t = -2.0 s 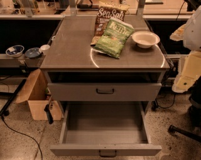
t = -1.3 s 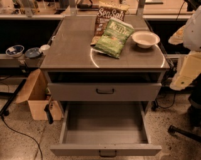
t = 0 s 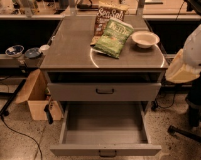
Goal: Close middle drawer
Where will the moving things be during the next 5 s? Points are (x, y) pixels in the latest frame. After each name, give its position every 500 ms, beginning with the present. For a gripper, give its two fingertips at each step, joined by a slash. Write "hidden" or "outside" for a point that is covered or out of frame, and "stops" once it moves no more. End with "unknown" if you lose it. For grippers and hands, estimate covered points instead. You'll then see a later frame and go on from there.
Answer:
robot gripper: (166, 73)/(166, 78) (165, 91)/(165, 95) (162, 103)/(162, 107) (157, 118)/(157, 123) (155, 123)/(155, 129) (153, 127)/(154, 132) (151, 134)/(152, 139) (149, 144)/(150, 149) (147, 150)/(148, 155) (144, 155)/(145, 158) (143, 157)/(144, 159)

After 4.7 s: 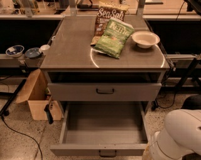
gray drawer with black handle: (106, 129) (106, 129) (106, 129) (106, 129) (106, 129) (106, 129) (106, 129) (106, 129) (106, 129) (105, 125) (105, 123)
robot gripper: (143, 157)/(144, 159) (143, 158)/(144, 159) (139, 157)/(140, 159) (133, 156)/(134, 159) (130, 157)/(132, 159) (130, 158)/(132, 159) (129, 158)/(131, 159) (128, 156)/(130, 159) (126, 155)/(128, 158) (125, 152)/(126, 156) (124, 150)/(125, 154)

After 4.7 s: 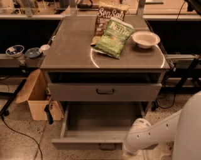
gray drawer with black handle: (105, 124) (105, 123) (105, 121) (105, 120) (105, 120) (105, 117) (104, 113) (104, 111) (104, 110) (104, 108) (104, 106)
robot gripper: (124, 152)/(126, 155) (124, 149)/(125, 153) (123, 147)/(125, 151) (123, 146)/(124, 149) (122, 146)/(124, 149) (123, 140)/(124, 144) (121, 133)/(123, 136) (120, 129)/(122, 132) (120, 125)/(122, 129) (119, 122)/(121, 126) (118, 119)/(120, 122)

